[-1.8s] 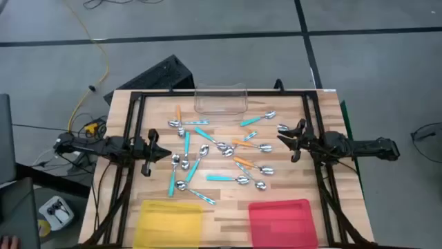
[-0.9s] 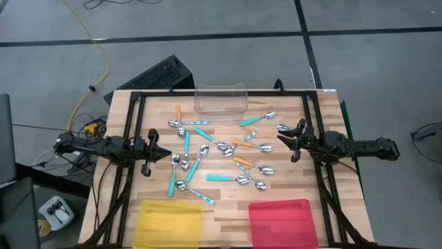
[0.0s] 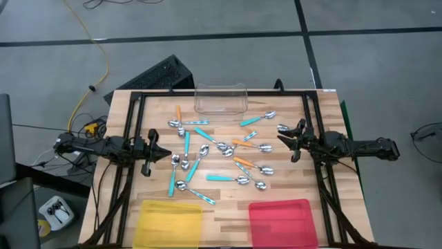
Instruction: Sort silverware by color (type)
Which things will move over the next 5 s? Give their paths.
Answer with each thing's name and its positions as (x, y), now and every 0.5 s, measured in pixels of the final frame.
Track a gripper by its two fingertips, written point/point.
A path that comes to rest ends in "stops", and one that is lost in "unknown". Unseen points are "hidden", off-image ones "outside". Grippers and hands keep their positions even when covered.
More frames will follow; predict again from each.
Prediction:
robot's left gripper: (172, 154)/(172, 154) (172, 154)/(172, 154) (172, 154)/(172, 154) (172, 154)/(172, 154) (172, 153)/(172, 153) (172, 147)/(172, 147) (172, 144)/(172, 144) (166, 136)/(166, 138) (169, 130)/(170, 136) (179, 130)/(181, 137) (178, 129)/(180, 135)
robot's right gripper: (277, 136)/(278, 132) (277, 136)/(278, 132) (277, 136)/(278, 132) (277, 136)/(278, 132) (277, 137)/(278, 132) (277, 136)/(278, 132) (277, 136)/(278, 132) (277, 136)/(278, 132) (277, 133)/(279, 129) (285, 124)/(288, 122) (291, 128)/(295, 125)

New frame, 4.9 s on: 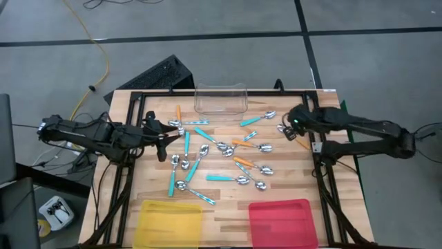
orange-handled spoon: (294, 137) (294, 137) (294, 137) (294, 137) hidden hidden hidden (246, 148) (218, 178) (193, 199) (183, 208)
robot's left gripper: (178, 129)/(180, 135) (177, 129)/(179, 136) (176, 134)/(178, 140) (177, 138)/(178, 144) (176, 137)/(178, 143) (176, 137)/(178, 143) (176, 133)/(178, 139) stops
robot's right gripper: (293, 125)/(297, 122) (291, 135)/(298, 128) (288, 133)/(295, 127) (286, 136)/(293, 129) (288, 135)/(291, 133) (288, 128)/(288, 128) (274, 120)/(274, 120) (240, 144)/(240, 144) (214, 177)/(214, 177) (188, 204)/(187, 204) (178, 219)/(178, 218)

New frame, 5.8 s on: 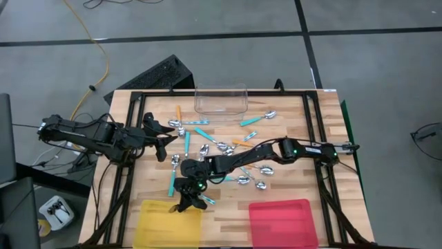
orange-handled spoon: (182, 207) (172, 216) (168, 212) stops
teal-handled spoon: (173, 176) (173, 176) (173, 176) (173, 176) (173, 176) (173, 176) (173, 176) (173, 176) (174, 175) (176, 163) (184, 135)
robot's left gripper: (175, 130)/(177, 136) (175, 130)/(177, 136) (175, 130)/(177, 136) (169, 128)/(173, 134) (170, 145)/(174, 149) (169, 163)/(174, 167) (171, 168)/(176, 172) (171, 170)/(176, 174) (175, 170)/(175, 170) (178, 160)/(178, 160) (185, 134)/(186, 135)
robot's right gripper: (179, 213)/(179, 212) (180, 213)/(178, 211) (179, 210)/(177, 207) (200, 178)/(198, 173) (237, 129)/(238, 123) (255, 118)/(257, 112) (256, 122)/(257, 116) (256, 125)/(257, 119) (254, 125)/(256, 120) (247, 119)/(248, 114) (261, 125)/(260, 118)

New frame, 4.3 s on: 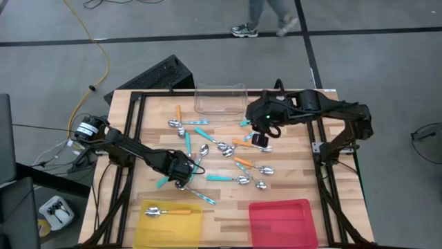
teal-handled spoon: (173, 174) (181, 146) (191, 132) (202, 134) (207, 132) (209, 131) (209, 131) (209, 130) (210, 130) (211, 133) (211, 133)
robot's left gripper: (175, 167)/(176, 168) (181, 147)/(181, 147) (192, 128)/(193, 129) (204, 129)/(205, 129) (210, 128)/(210, 129) (209, 124)/(210, 125) (210, 122)/(210, 123) (211, 122)/(212, 123) (213, 124)/(213, 125) (213, 124)/(216, 128) (204, 119)/(210, 126)
robot's right gripper: (248, 123)/(249, 117) (250, 120)/(250, 114) (273, 129)/(272, 123) (247, 134)/(247, 129) (226, 129)/(229, 120) (216, 127)/(221, 115) (216, 122)/(221, 111) (216, 120)/(220, 111) (219, 116)/(219, 115) stops

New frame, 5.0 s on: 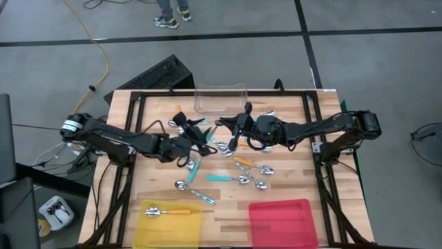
teal-handled spoon: (211, 133) (218, 109) (220, 98) (222, 91) hidden hidden hidden hidden hidden (220, 114) (220, 114)
robot's left gripper: (204, 119)/(210, 126) (182, 112)/(188, 120) (166, 106)/(172, 113) (160, 107)/(166, 114) (159, 106)/(166, 113) stops
robot's right gripper: (220, 119)/(220, 118) (230, 95)/(230, 94) (224, 72)/(224, 71) (218, 85)/(218, 84) (222, 85)/(222, 84) (221, 92)/(221, 91) (217, 99)/(217, 99) (213, 102)/(213, 102) stops

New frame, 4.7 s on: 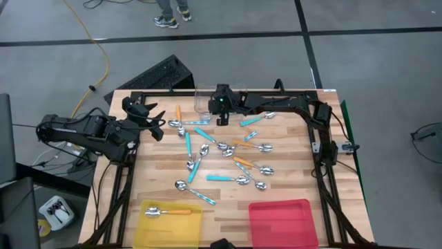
robot's left gripper: (157, 104)/(164, 110) (160, 107)/(166, 114) (172, 123)/(176, 131) (203, 147)/(202, 156) (203, 142)/(203, 151) (187, 119)/(190, 127) (170, 108)/(175, 114) (162, 114)/(168, 117) (165, 118)/(172, 121) (167, 119)/(173, 121) (167, 121)/(173, 124)
robot's right gripper: (212, 106)/(212, 104) (214, 103)/(214, 101) (243, 104)/(243, 101) (252, 113)/(252, 110) (257, 118)/(257, 115) (260, 119)/(259, 116) stops

